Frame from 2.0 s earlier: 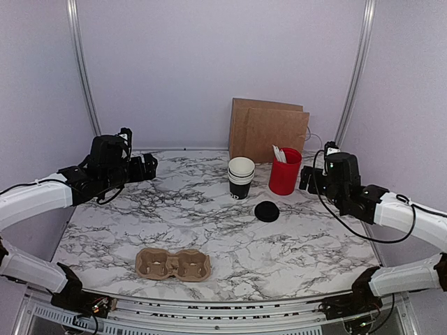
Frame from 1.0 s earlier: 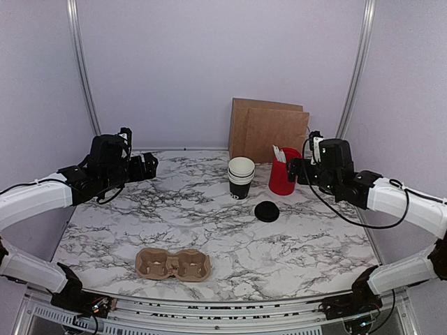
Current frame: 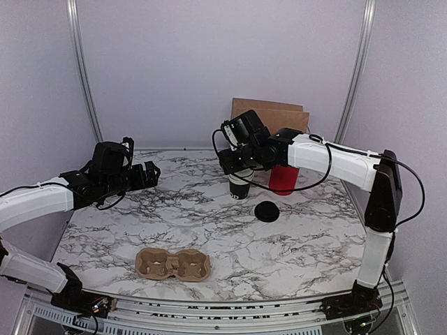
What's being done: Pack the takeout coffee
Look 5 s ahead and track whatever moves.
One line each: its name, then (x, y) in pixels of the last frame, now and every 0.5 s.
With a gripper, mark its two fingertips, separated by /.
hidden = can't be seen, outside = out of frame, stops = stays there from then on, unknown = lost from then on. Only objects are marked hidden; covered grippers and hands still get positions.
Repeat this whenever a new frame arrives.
single black paper cup: (241, 176) (241, 176) (242, 176) (243, 176) (243, 176) (233, 181) (223, 186) (214, 190) (213, 183) (219, 171) (241, 178)
stack of paper cups: (240, 181) (240, 181) (241, 181) (242, 181) (241, 181) (232, 185) (222, 190) (213, 194) stops
robot's left gripper: (134, 177)/(159, 172) (135, 177)/(160, 172) (135, 177)/(160, 172) (136, 179)/(161, 173) (136, 179)/(161, 173) (138, 179)/(163, 174) (148, 183)/(172, 177) (174, 187)/(192, 175) (183, 189)/(200, 176) (184, 186)/(201, 174) (179, 178)/(198, 167)
robot's right gripper: (221, 164)/(237, 159) (225, 165)/(234, 162) (229, 165)/(236, 164) (230, 170)/(235, 169) (233, 169)/(233, 169) (232, 163)/(233, 163) (216, 177)/(216, 177) (204, 184)/(204, 184) (203, 174)/(203, 174) (210, 161)/(210, 160) (232, 171)/(233, 171)

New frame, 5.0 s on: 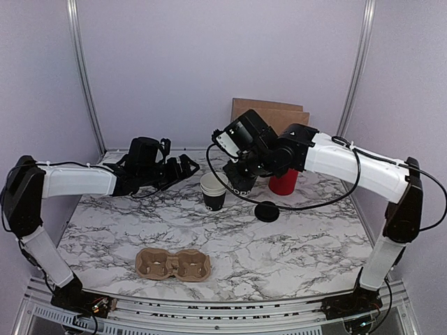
single black paper cup: (242, 178) (246, 211) (238, 223) stops
black plastic lid: (267, 211) (267, 211) hidden hidden (267, 211) (267, 211) (267, 211) (267, 211) (267, 211) (269, 206) (272, 197)
robot's left gripper: (179, 178)/(198, 167) (167, 171)/(188, 161) (164, 171)/(185, 162) (163, 175)/(185, 166) (162, 174)/(184, 165) (159, 188)/(181, 179) (158, 186)/(180, 178) (158, 187)/(180, 178) (158, 187)/(180, 179) (158, 186)/(180, 177) (159, 184)/(181, 175)
robot's right gripper: (232, 171)/(233, 171) (237, 210)/(238, 210) (228, 220)/(228, 220) (221, 227)/(233, 219) (218, 209)/(246, 193) (255, 199)/(281, 192) (256, 206)/(279, 201) (256, 210)/(277, 205) (259, 211)/(277, 207) (261, 208)/(278, 205) (266, 197)/(283, 194)

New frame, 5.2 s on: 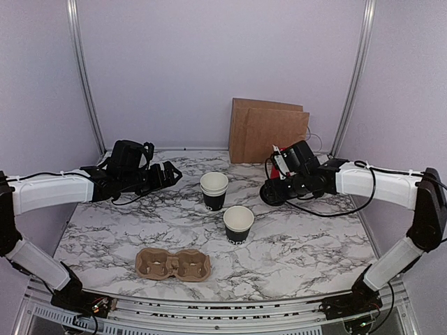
black plastic lid: (273, 193) (261, 186) (248, 188) (234, 200) (236, 206) (237, 211) (238, 215) stops
robot's left gripper: (159, 184)/(181, 175) (159, 184)/(181, 175) (159, 184)/(181, 175) (161, 191)/(182, 181) (170, 199)/(190, 189) (193, 204)/(213, 196) (198, 209)/(219, 202) (200, 212)/(221, 205) stops
robot's right gripper: (264, 193)/(282, 190) (254, 186)/(272, 181) (240, 188)/(259, 182) (224, 201)/(242, 193) (227, 208)/(245, 199) (229, 212)/(247, 203) (230, 218)/(248, 208) (229, 218)/(247, 208) (227, 219)/(245, 209) (228, 218)/(247, 209) (230, 218)/(249, 208)

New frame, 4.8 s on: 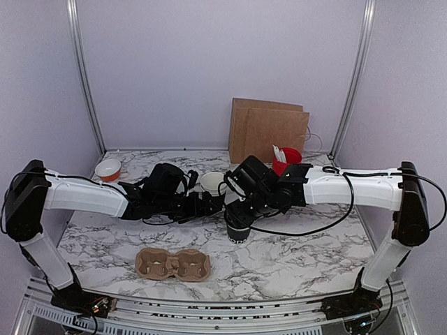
robot's left gripper: (201, 215)/(221, 209) (201, 215)/(221, 209) (203, 214)/(223, 208) (204, 216)/(224, 211) (208, 217)/(228, 212) (210, 216)/(230, 211) (210, 216)/(230, 212) (213, 216)/(233, 211) (217, 214)/(238, 210) (219, 215)/(240, 212) (220, 216)/(241, 213)
robot's right gripper: (229, 218)/(247, 208) (230, 218)/(249, 209) (231, 218)/(250, 208) (231, 218)/(251, 208) (232, 219)/(253, 208) (230, 218)/(254, 206) (235, 208)/(260, 199) (259, 205)/(278, 204) (259, 207)/(276, 207) (260, 210)/(277, 211) (258, 213)/(275, 213)

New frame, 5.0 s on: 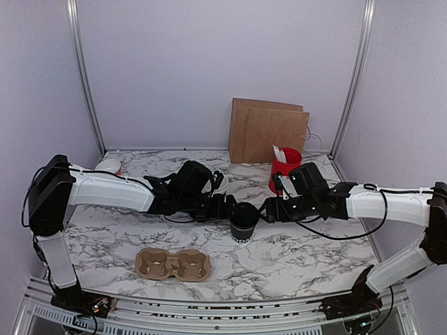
robot's right gripper: (258, 213)/(275, 214) (258, 215)/(274, 215) (258, 204)/(275, 204) (257, 208)/(274, 208) (256, 210)/(272, 209) (255, 209)/(271, 208) (257, 212)/(274, 210) (253, 227)/(271, 225) (264, 206)/(281, 207) (257, 208)/(273, 208) (255, 208)/(271, 208)

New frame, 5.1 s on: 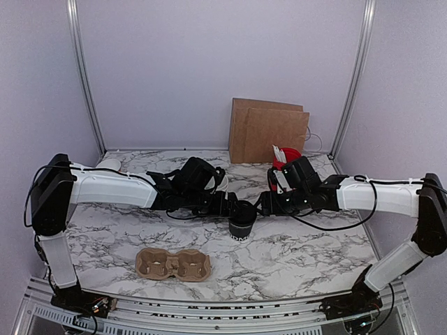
single black paper cup: (241, 222) (236, 223) (236, 222) (236, 222) (236, 222) (236, 222) (235, 223) (234, 223) (234, 224) (231, 224) (226, 223)
black plastic lid: (242, 212) (237, 214) (237, 212) (237, 212) (237, 212) (237, 212) (236, 213) (236, 213) (237, 214) (234, 215) (227, 214)
robot's left gripper: (218, 211)/(241, 210) (217, 211)/(240, 211) (216, 210)/(239, 209) (216, 210)/(239, 210) (216, 210)/(239, 209) (216, 210)/(239, 210) (216, 210)/(239, 210) (217, 209)/(239, 209) (214, 206)/(237, 207) (210, 205)/(233, 205) (207, 204)/(229, 204)
robot's right gripper: (255, 208)/(271, 209) (249, 218)/(266, 219) (253, 241)/(270, 240) (258, 203)/(274, 204) (251, 204)/(267, 205) (250, 207)/(266, 208) (248, 213)/(264, 215) (251, 215)/(268, 217) (253, 217)/(270, 219) (246, 216)/(263, 218) (244, 216)/(261, 217)

